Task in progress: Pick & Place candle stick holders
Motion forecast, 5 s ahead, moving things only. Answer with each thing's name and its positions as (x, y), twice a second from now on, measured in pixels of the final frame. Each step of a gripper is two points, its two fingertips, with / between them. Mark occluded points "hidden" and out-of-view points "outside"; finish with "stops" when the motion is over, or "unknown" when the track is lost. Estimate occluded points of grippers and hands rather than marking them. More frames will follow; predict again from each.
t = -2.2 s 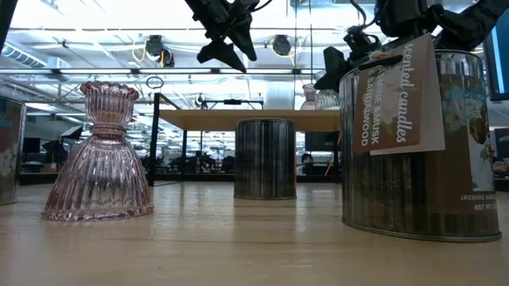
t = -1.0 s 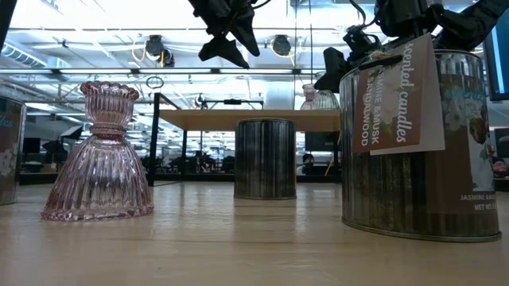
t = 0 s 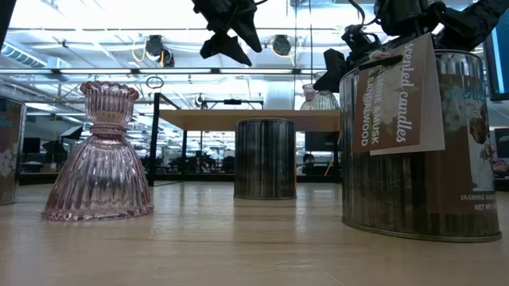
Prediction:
pink ribbed glass candlestick holder: (102, 153) (102, 153) (102, 153) (102, 153) (102, 153) (102, 153) (102, 153) (106, 153) (112, 153) (110, 153) (125, 96)
robot's left gripper: (252, 64)/(261, 52) (252, 64)/(262, 52) (251, 54)/(260, 41) (222, 44)/(229, 27) (176, 19)/outside (130, 56)/(154, 42) (96, 88)/(115, 80) (98, 91)/(118, 85) (96, 115)/(115, 112) (103, 126)/(109, 125) (110, 89)/(112, 88)
robot's right gripper: (314, 87)/(321, 89) (312, 85)/(324, 89) (321, 55)/(333, 62) (341, 13)/(348, 27) outside/(355, 15) outside/(355, 13) stops

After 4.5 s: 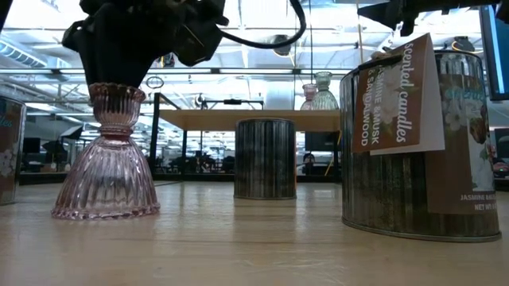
pink ribbed glass candlestick holder: (110, 153) (125, 96) (194, 44) (262, 5) (268, 9) (273, 12) (270, 15) (269, 16) (272, 13) stops
robot's left gripper: (103, 126)/(109, 125) (110, 89)/(112, 88) outside outside outside outside (252, 2)/outside (250, 4)/(252, 1) outside outside (251, 1)/outside
robot's right gripper: outside/(356, 12) outside/(356, 12) outside outside/(320, 10) outside/(289, 4) outside/(260, 3) (247, 2)/(251, 6) stops

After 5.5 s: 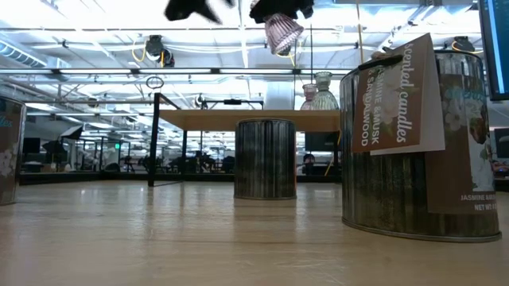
pink ribbed glass candlestick holder: (280, 28) (280, 57) (283, 73) (282, 75) (283, 67) (279, 46) (285, 46) (288, 74) (287, 86) (285, 91) (275, 92)
robot's left gripper: (226, 23)/(237, 7) (178, 44)/(189, 38) (178, 45)/(189, 40) (178, 47)/(188, 43) (178, 50)/(189, 46) (179, 50)/(189, 46) (163, 58)/(171, 56) (149, 45)/(154, 44) (144, 42)/(148, 41) stops
robot's right gripper: (252, 18)/(257, 22) (259, 46)/(265, 50) (265, 63)/(273, 66) (267, 69)/(276, 71) (261, 59)/(269, 60) (241, 25)/(249, 28) (263, 31)/(273, 33) (273, 63)/(284, 64) (276, 78)/(287, 78) (275, 82)/(287, 83) (267, 84)/(279, 84)

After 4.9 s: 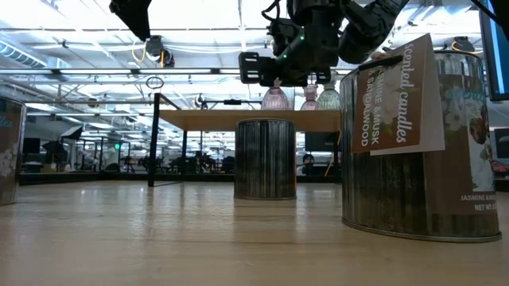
pink ribbed glass candlestick holder: (275, 92) (274, 92) (276, 92) (280, 92) (284, 92) (287, 92) (291, 92) (294, 93) stops
robot's right gripper: (267, 84)/(279, 84) (266, 84)/(281, 84) (266, 81)/(282, 81) (272, 79)/(287, 76) (273, 73)/(289, 70) (277, 67)/(293, 63) (280, 69)/(294, 63) (283, 70)/(298, 63) (289, 67)/(303, 59) (290, 33)/(306, 30) outside

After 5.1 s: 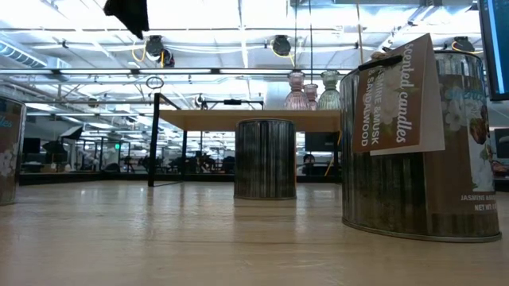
robot's left gripper: (145, 41)/(151, 34) (122, 18)/(132, 5) (73, 5)/outside outside/(0, 14) outside outside/(7, 53) outside outside outside outside outside

